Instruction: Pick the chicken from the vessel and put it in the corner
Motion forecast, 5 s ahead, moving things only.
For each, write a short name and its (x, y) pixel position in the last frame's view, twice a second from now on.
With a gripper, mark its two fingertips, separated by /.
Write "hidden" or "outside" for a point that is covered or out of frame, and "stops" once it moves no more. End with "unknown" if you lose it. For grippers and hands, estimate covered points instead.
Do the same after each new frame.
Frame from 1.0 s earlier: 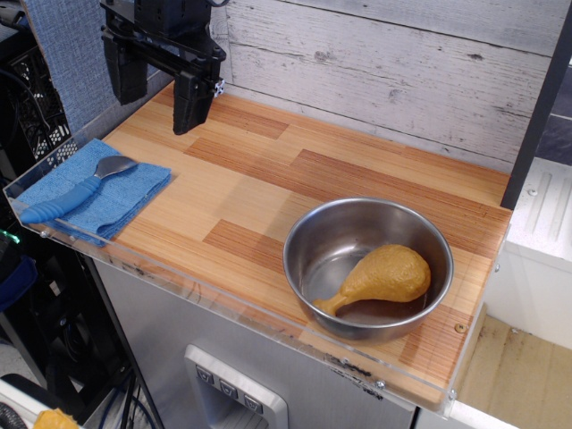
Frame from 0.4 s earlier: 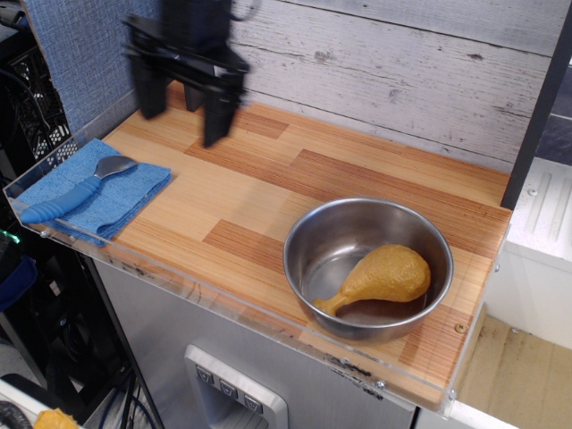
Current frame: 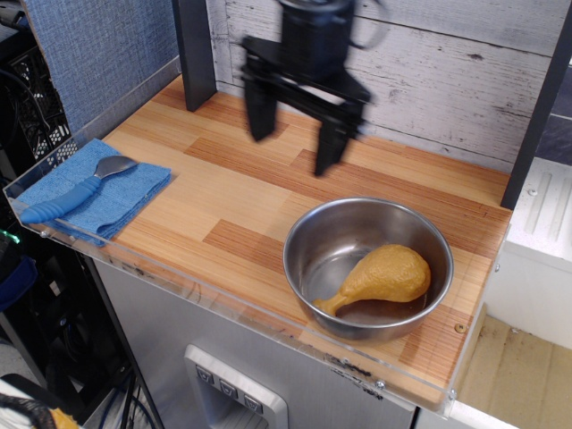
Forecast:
toy chicken drumstick: (381, 278) (381, 278) (383, 279) (387, 279) (389, 278) (379, 267) (352, 205) (297, 163) (240, 136) (215, 130) (201, 128)
steel bowl: (368, 268) (368, 268) (373, 270) (383, 274) stops
black robot gripper: (261, 138)/(322, 173) (335, 177)/(395, 221) (355, 228)/(414, 272) (366, 263)/(424, 307) (366, 265)/(426, 306) (358, 252)/(419, 293) (336, 190)/(397, 227) (282, 151)/(338, 182) (226, 128)/(276, 154) (199, 123)/(249, 146) (183, 122)/(232, 142)

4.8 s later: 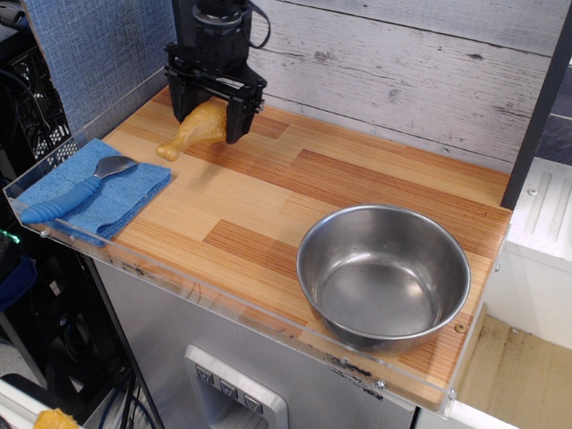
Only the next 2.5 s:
toy chicken drumstick: (200, 127) (201, 129) (202, 130) (199, 126) (186, 115) (175, 106)
black robot gripper: (183, 121)/(232, 142) (183, 124)/(232, 143) (183, 125)/(231, 142) (180, 122)/(229, 138) (167, 111)/(218, 129) (156, 103)/(209, 122)

